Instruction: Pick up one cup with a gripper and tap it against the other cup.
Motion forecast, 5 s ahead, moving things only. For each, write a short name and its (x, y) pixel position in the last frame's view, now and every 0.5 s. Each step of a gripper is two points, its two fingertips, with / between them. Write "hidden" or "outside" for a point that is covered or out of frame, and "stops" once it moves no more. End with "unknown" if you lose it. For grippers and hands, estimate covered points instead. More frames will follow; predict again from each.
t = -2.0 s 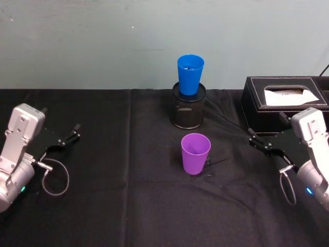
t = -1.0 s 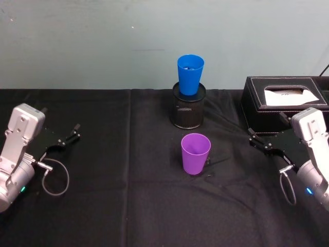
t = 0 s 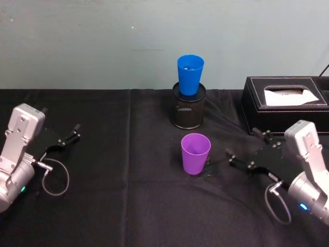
purple plastic cup: (195, 153) (195, 153) (195, 153) (195, 152) (195, 151) (196, 147) (203, 128) stops
robot's right gripper: (228, 150)/(254, 131) (203, 160)/(226, 141) (191, 159)/(213, 142) (184, 157)/(205, 140) (180, 154)/(200, 137) (180, 148)/(196, 135) (188, 124)/(206, 109) stops

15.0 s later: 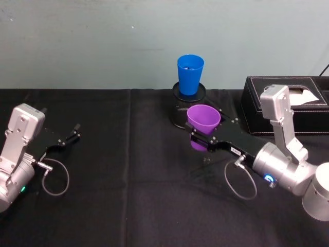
purple plastic cup: (203, 127) (204, 107) (196, 96) (192, 90) stops
robot's right gripper: (187, 125)/(204, 111) (189, 104)/(206, 93) (181, 93)/(198, 83) (178, 85)/(194, 77) stops

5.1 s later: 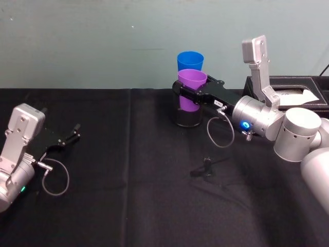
purple plastic cup: (191, 89) (191, 89) (191, 89) (191, 89) (191, 89) (191, 110) (195, 132) (197, 142) (192, 147) (192, 150) (192, 152)
robot's right gripper: (177, 84)/(193, 77) (177, 84)/(193, 77) (177, 84)/(193, 77) (177, 84)/(193, 77) (177, 84)/(193, 77) (176, 109)/(192, 99) (181, 132)/(199, 116) (181, 142)/(199, 127) (178, 147)/(194, 132) (174, 151)/(196, 132) (195, 125)/(221, 107)

